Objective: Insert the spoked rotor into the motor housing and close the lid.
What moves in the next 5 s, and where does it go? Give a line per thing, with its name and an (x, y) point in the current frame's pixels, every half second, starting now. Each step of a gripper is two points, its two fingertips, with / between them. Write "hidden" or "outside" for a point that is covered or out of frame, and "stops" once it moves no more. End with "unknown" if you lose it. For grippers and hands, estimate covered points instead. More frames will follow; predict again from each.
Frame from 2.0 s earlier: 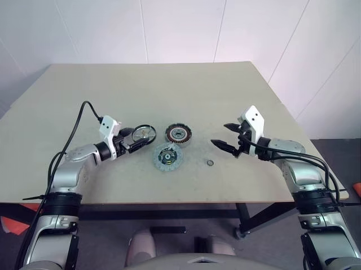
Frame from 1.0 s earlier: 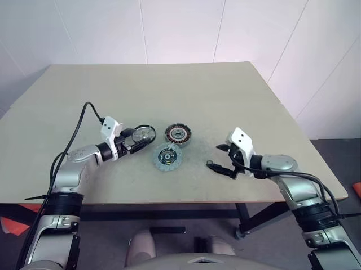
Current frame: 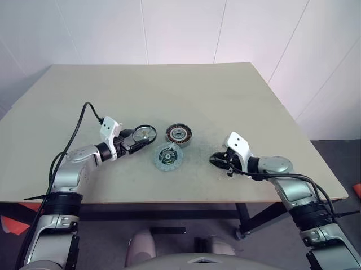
small metal ring: (212, 159) (204, 132) (182, 129) (177, 133) (178, 133) (178, 133) hidden (178, 133) stops
left gripper: (135, 130)/(149, 140) (135, 130)/(149, 140) (133, 131)/(148, 140) (131, 131)/(146, 140) (130, 131)/(145, 140) (130, 131)/(145, 140) (131, 131)/(146, 139) (132, 130)/(147, 139) (143, 128)/(159, 137) (139, 129)/(154, 135) (142, 126)/(154, 131)
right gripper: (209, 161)/(213, 156) (201, 133)/(204, 129) (180, 131)/(183, 127) (174, 134)/(177, 130) (172, 132)/(176, 127) (174, 129)/(176, 125) (172, 131)/(175, 128) (174, 129)/(176, 126) (180, 119)/(183, 118) (186, 120)/(188, 118) (187, 119)/(189, 117)

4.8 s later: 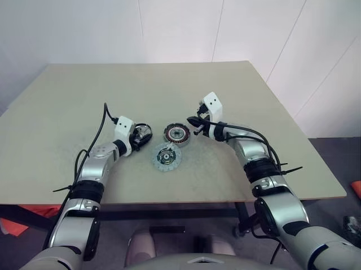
spoked rotor: (141, 133) (145, 130) (148, 126) (153, 121) (161, 110) (168, 104) (170, 104) (171, 104) (171, 105) (180, 112) (180, 125)
left gripper: (139, 129)/(152, 134) (146, 123)/(156, 127) (153, 117)/(160, 119) (156, 109)/(161, 113) (153, 96)/(159, 107) (159, 89)/(165, 102) (162, 90)/(168, 103) (164, 90)/(169, 103) (164, 90)/(171, 106) (144, 98)/(152, 113) (128, 105)/(135, 118)
right gripper: (187, 119)/(188, 118) (187, 119)/(189, 117) (188, 119)/(190, 117) (188, 116)/(190, 114) (184, 106)/(188, 103) (177, 103)/(184, 99) (170, 106)/(177, 100) (171, 106)/(175, 102) (171, 106)/(173, 103) (180, 113)/(182, 110) (180, 128)/(183, 123)

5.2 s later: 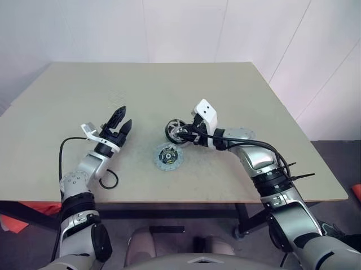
left gripper: (125, 106)/(131, 119) (127, 107)/(133, 120) (131, 110)/(134, 123) (134, 113)/(136, 125) (135, 114)/(136, 126) (149, 118)/(148, 123) (145, 123)/(144, 128) (145, 123)/(144, 128) (144, 123)/(143, 128) (143, 123)/(142, 128) (142, 125)/(141, 130)
right gripper: (177, 134)/(179, 129) (179, 132)/(182, 128) (179, 129)/(182, 124) (173, 128)/(176, 124) (178, 124)/(182, 118) (197, 150)/(196, 128) (185, 155)/(183, 130) (182, 151)/(181, 131) (180, 143)/(180, 134) (187, 139)/(186, 134) (195, 138)/(192, 132)

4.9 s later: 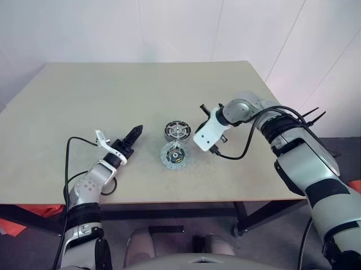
spoked rotor: (178, 130) (175, 130) (175, 130) (174, 130) (173, 130) (174, 128) (174, 126) (173, 122) (176, 133) (172, 133) (173, 133)
round motor housing: (177, 132) (175, 132) (175, 132) (174, 132) (173, 132) (173, 130) (173, 128) (173, 124) (176, 135) (172, 135) (173, 135)
round lid with circuit board: (175, 156) (173, 156) (173, 156) (173, 156) (173, 155) (171, 155) (173, 154) (183, 151) (195, 154) (188, 155) (192, 152)
left gripper: (142, 124)/(142, 129) (139, 127)/(139, 132) (139, 128)/(139, 133) (139, 128)/(138, 133) (138, 128)/(137, 133) (137, 129)/(137, 134) (138, 127)/(138, 133) (137, 127)/(137, 133) (133, 131)/(134, 137) (134, 131)/(134, 136) (145, 127)/(144, 132)
right gripper: (196, 136)/(194, 133) (191, 145)/(184, 130) (187, 149)/(177, 132) (186, 150)/(177, 134) (181, 142)/(178, 136) (180, 140)/(178, 135) (182, 136)/(180, 132) (185, 126)/(183, 122) (186, 137)/(184, 130) (180, 145)/(173, 130) (176, 141)/(170, 117)

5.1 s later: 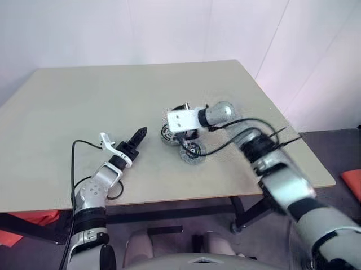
right gripper: (175, 141)/(169, 115) (166, 147)/(166, 123) (169, 154)/(166, 130) (172, 145)/(171, 138) (170, 143)/(170, 137) (174, 141)/(173, 136) (178, 137)/(177, 131) (174, 140)/(173, 135) stops

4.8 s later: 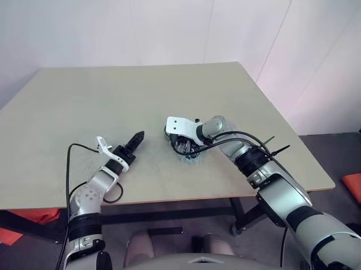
spoked rotor: (177, 130) (180, 129) (182, 127) (174, 137) (174, 140) (176, 140) (179, 140) (179, 141) (178, 141) (174, 140) (173, 141)
round motor housing: (177, 132) (180, 131) (182, 129) (173, 140) (173, 142) (176, 142) (179, 143) (179, 143) (178, 143) (175, 142) (174, 143)
round lid with circuit board: (191, 151) (195, 150) (200, 150) (202, 144) (202, 143) (204, 143) (206, 143) (206, 142) (206, 140) (196, 129) (191, 126)
left gripper: (144, 130)/(143, 135) (144, 130)/(144, 135) (144, 130)/(144, 135) (143, 130)/(142, 135) (142, 130)/(141, 136) (147, 129)/(146, 134) (153, 129)/(152, 133) (155, 130)/(154, 133) (153, 131)/(151, 135) stops
right gripper: (174, 141)/(173, 136) (178, 140)/(177, 135) (183, 140)/(182, 134) (186, 144)/(184, 140) (187, 144)/(185, 141) (195, 133)/(199, 127) (210, 136)/(215, 134) (207, 143)/(211, 147) (200, 139)/(204, 144) (191, 125)/(192, 130) (182, 122)/(184, 126)

